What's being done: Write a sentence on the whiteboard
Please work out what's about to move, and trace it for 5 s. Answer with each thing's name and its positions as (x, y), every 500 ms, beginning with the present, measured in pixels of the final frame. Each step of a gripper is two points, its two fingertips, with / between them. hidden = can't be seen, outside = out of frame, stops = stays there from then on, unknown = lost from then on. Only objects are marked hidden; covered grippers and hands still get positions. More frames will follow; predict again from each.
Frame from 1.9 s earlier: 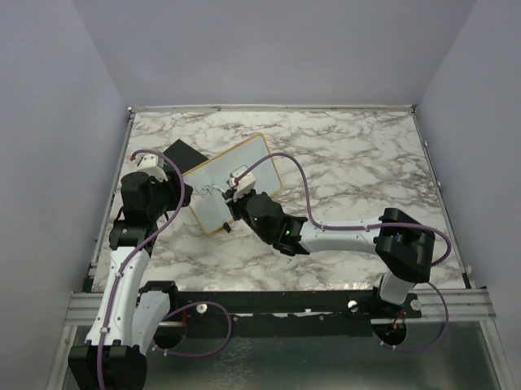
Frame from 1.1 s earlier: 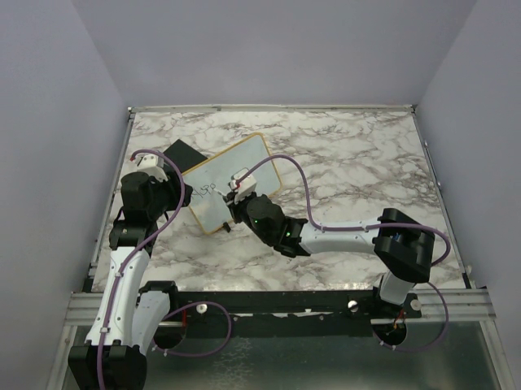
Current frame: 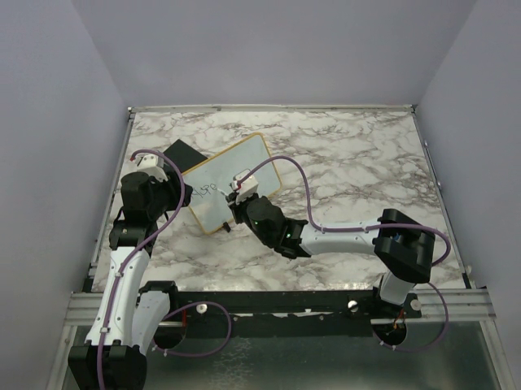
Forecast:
white marker pen: (230, 198) (234, 199) (238, 194) (243, 188) (246, 184) (244, 184) (241, 184) (239, 184) stops
robot's right gripper: (228, 195)/(231, 193) (231, 196)/(233, 195) (237, 193)/(240, 192) (242, 190)/(244, 188) (242, 183)/(244, 182) (236, 187)/(238, 185) (238, 184)/(241, 182) stops

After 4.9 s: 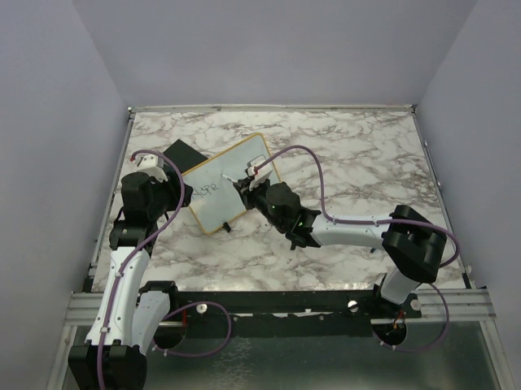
robot's right gripper: (235, 182)/(237, 181) (236, 185)/(238, 184) (238, 188)/(241, 186) (239, 190)/(242, 188) (240, 193)/(242, 191) (241, 189)/(243, 187) stops

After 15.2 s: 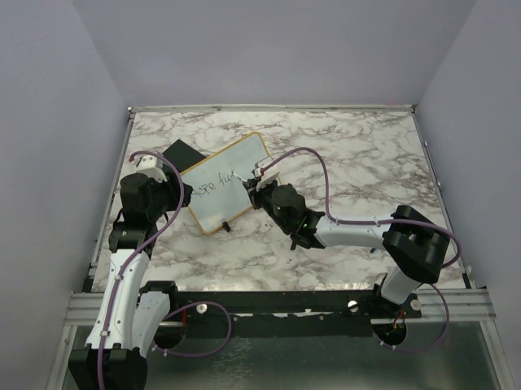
robot's right gripper: (245, 181)/(247, 179) (243, 182)/(245, 180) (244, 184)/(247, 183) (247, 184)/(249, 183) (248, 183)/(250, 182) (257, 185)/(259, 183) (249, 179)/(252, 177) (250, 177)/(252, 175) (248, 174)/(250, 173) (247, 174)/(250, 173) (250, 179)/(252, 178)

